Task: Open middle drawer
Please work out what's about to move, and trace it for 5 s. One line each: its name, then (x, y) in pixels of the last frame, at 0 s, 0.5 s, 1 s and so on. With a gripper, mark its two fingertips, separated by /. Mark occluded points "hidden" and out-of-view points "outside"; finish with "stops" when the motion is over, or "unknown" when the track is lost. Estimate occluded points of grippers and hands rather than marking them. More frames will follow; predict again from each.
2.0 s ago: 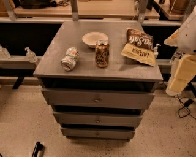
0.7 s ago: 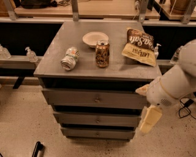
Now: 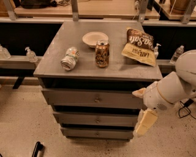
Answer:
robot gripper: (133, 93)/(135, 136) (128, 101)/(133, 147) (127, 107)/(130, 152) (128, 102)/(126, 147) (124, 106)/(121, 147) (118, 111)/(114, 148) (115, 116)/(111, 150) (114, 118)/(111, 151) (115, 117)/(111, 149) (116, 111)/(112, 143) (116, 108)/(111, 138)

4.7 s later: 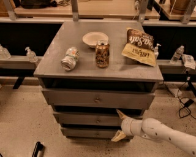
gray wooden drawer: (98, 117) (98, 117) (98, 117) (98, 118) (98, 119) (97, 121) (97, 123) (97, 125) stops
robot gripper: (117, 109)/(112, 140) (116, 108)/(111, 137) (114, 108)/(110, 132) (113, 111)/(110, 127) (112, 116)/(110, 126) (112, 122)/(110, 130) (112, 126)/(110, 133) (112, 130)/(111, 137) (112, 132)/(111, 140) (113, 127)/(116, 153) (114, 125)/(119, 156)

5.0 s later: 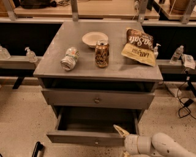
gray wooden drawer: (97, 127) (97, 127) (97, 127) (97, 127) (97, 127) (97, 127) (97, 128) (97, 130) (96, 132) stops
robot gripper: (114, 125)/(119, 156) (112, 125)/(113, 148) (111, 125)/(111, 136) (111, 124)/(111, 126) (110, 122)/(110, 124) (110, 125)/(110, 127) (110, 128)/(110, 130) (111, 132)/(111, 134) (111, 135)/(111, 138) (112, 139)/(112, 142) (111, 140)/(111, 143)

